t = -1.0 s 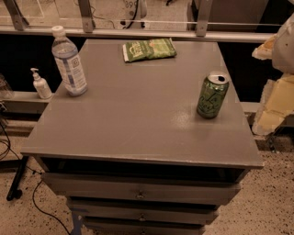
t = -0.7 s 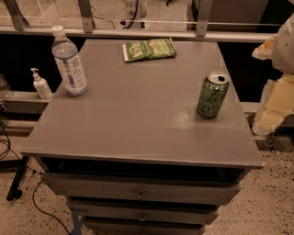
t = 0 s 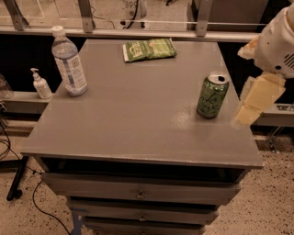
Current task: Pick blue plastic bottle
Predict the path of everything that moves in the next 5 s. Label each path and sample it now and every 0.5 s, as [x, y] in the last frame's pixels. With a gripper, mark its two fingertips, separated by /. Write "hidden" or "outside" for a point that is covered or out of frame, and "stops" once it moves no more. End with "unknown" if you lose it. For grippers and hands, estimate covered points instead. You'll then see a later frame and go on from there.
clear plastic bottle with blue label: [69, 63] [69, 63] [69, 63] [69, 63] [69, 63] [69, 63] [69, 63] [67, 64] [60, 66] [59, 67] [67, 57]
robot gripper: [236, 126]/[237, 113] [205, 114]/[208, 102] [173, 103]/[178, 91] [143, 96]/[149, 85] [113, 100]/[120, 88] [81, 95]/[90, 84] [58, 91]/[68, 78] [50, 85]/[60, 72] [45, 78]/[53, 66] [48, 76]/[53, 67] [55, 67]/[60, 57]

